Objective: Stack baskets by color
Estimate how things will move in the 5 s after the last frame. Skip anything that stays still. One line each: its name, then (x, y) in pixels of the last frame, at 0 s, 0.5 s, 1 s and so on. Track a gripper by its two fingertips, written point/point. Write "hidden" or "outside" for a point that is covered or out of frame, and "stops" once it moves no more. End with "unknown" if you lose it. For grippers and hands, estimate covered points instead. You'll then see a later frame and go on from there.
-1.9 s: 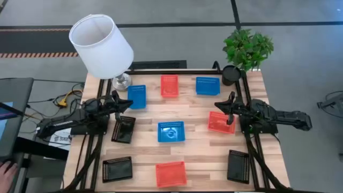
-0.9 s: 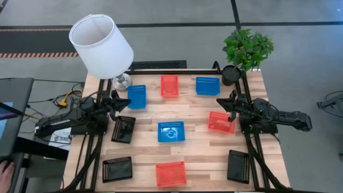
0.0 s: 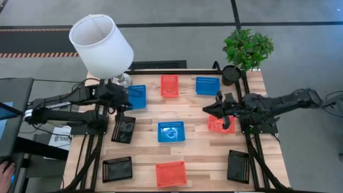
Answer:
black plastic basket: (124, 130) (124, 130) (124, 130) (124, 130) (125, 129) (126, 129) (145, 129) (185, 148) (203, 161) (212, 169) (207, 168)
robot's left gripper: (132, 107)/(132, 110) (129, 113)/(128, 119) (130, 114)/(128, 120) (129, 115)/(128, 120) (128, 117)/(127, 121) (129, 117)/(129, 117) (145, 116)/(145, 116) (185, 132)/(185, 132) (216, 149)/(216, 149) (214, 152)/(214, 152) (212, 152)/(212, 152)
robot's right gripper: (202, 110)/(202, 109) (195, 119)/(195, 117) (196, 119)/(196, 112) (196, 118)/(196, 111) (197, 120)/(197, 113) (198, 120)/(197, 114) (209, 126)/(210, 123) (229, 142)/(229, 139) (247, 157)/(247, 156) (241, 160)/(241, 160) (234, 159)/(234, 159)

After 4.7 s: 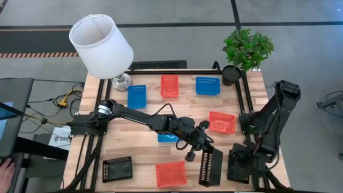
black plastic basket: (211, 167) (205, 168) (205, 166) (214, 163) (231, 165) (231, 164) (229, 165) (228, 166) (229, 166) (233, 166) (236, 166)
robot's left gripper: (214, 151)/(214, 151) (210, 151)/(210, 151) (208, 150)/(208, 150) (217, 146)/(217, 146) (232, 151)/(232, 151) (229, 150)/(229, 150) (229, 150)/(229, 150) (227, 153)/(227, 153) (228, 152)/(228, 152) (228, 149)/(228, 153) (230, 149)/(230, 155)
robot's right gripper: (237, 162)/(237, 161) (231, 158)/(231, 158) (227, 159)/(227, 159) (236, 158)/(236, 158) (238, 143)/(238, 143) (236, 129)/(236, 129) (233, 126)/(233, 125) stops

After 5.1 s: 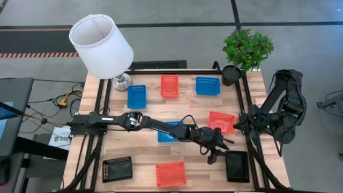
red plastic basket: (171, 174) (171, 174) (171, 174) (171, 174) (171, 174) (171, 174) (171, 174) (171, 174) (178, 167) (195, 141) (210, 113)
robot's left gripper: (229, 150)/(229, 156) (204, 134)/(204, 139) (180, 121)/(180, 121) (169, 130)/(169, 130) (153, 138)/(153, 138) (160, 156)/(160, 157) (167, 158)/(166, 167) (167, 161)/(167, 168) (173, 161)/(173, 162) (194, 122)/(194, 122) (210, 103)/(210, 103)
robot's right gripper: (233, 127)/(233, 127) (246, 157)/(246, 157) (238, 157)/(238, 157) (233, 151)/(233, 151) (225, 152)/(225, 152) (216, 148)/(216, 148) (216, 148)/(216, 148) (217, 148)/(217, 148) (222, 151)/(221, 151) (224, 143)/(224, 142) (229, 134)/(229, 133)

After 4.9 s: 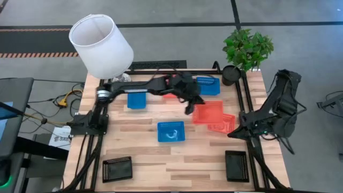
red plastic basket: (207, 113) (220, 116) (221, 121) (219, 120) (218, 120) (219, 123) (217, 125) stops
robot's left gripper: (205, 103)/(205, 103) (218, 107)/(218, 107) (220, 111)/(220, 111) (215, 110)/(215, 110) (214, 113)/(214, 113) (213, 116)/(213, 116) (213, 117)/(213, 117) (212, 112)/(213, 117) (180, 101)/(181, 107) (165, 108)/(166, 114) (169, 108)/(170, 114)
robot's right gripper: (229, 137)/(228, 136) (230, 129)/(230, 129) (229, 127)/(229, 127) (228, 125)/(228, 125) (228, 128)/(228, 127) (229, 130)/(229, 129) (228, 132)/(228, 132) (228, 132)/(228, 132) (223, 132)/(223, 132) (225, 126)/(225, 126) (223, 122)/(223, 122)

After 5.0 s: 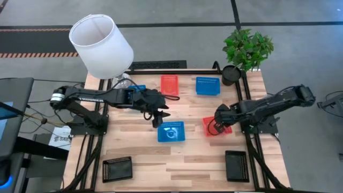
blue plastic basket: (137, 96) (137, 96) (137, 96) (137, 96) (137, 96) (137, 96) (138, 96) (140, 95) (145, 97) (160, 111) (172, 131)
robot's left gripper: (169, 108)/(170, 114) (168, 111)/(169, 117) (166, 112)/(167, 118) (154, 111)/(156, 116) (143, 110)/(145, 115) (141, 101)/(141, 106) (140, 103)/(140, 108) (140, 107)/(140, 107) (147, 105)/(147, 105) (154, 124)/(154, 124) (160, 136)/(160, 136)
robot's right gripper: (223, 122)/(223, 122) (227, 123)/(227, 123) (226, 124)/(226, 124) (214, 125)/(214, 125) (201, 129)/(201, 129) (202, 134)/(202, 131) (204, 139)/(204, 134) (205, 141)/(205, 137) (208, 145)/(208, 141) (209, 145)/(209, 140) (206, 139)/(207, 135)

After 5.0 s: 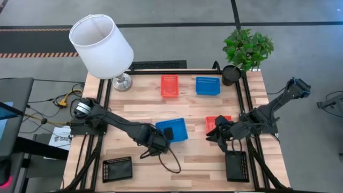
black plastic basket: (117, 169) (117, 169) (117, 169) (117, 169) (117, 169) (117, 169) (117, 169) (117, 169) (118, 169) (128, 168) (156, 167)
robot's left gripper: (160, 136)/(160, 136) (161, 132)/(161, 132) (159, 133)/(159, 133) (161, 131)/(158, 132) (161, 126)/(154, 131) (141, 138)/(139, 147) (126, 150)/(126, 159) (123, 154)/(122, 163) (121, 156)/(121, 162) (126, 162)/(126, 162) (157, 152)/(157, 152)
robot's right gripper: (206, 139)/(207, 135) (205, 138)/(206, 134) (205, 138)/(206, 134) (205, 138)/(206, 134) (206, 139)/(206, 135) (206, 139)/(206, 135) (206, 140)/(207, 135) (206, 140)/(207, 135) (206, 140)/(207, 135) (210, 144)/(210, 139) (215, 149)/(214, 144)

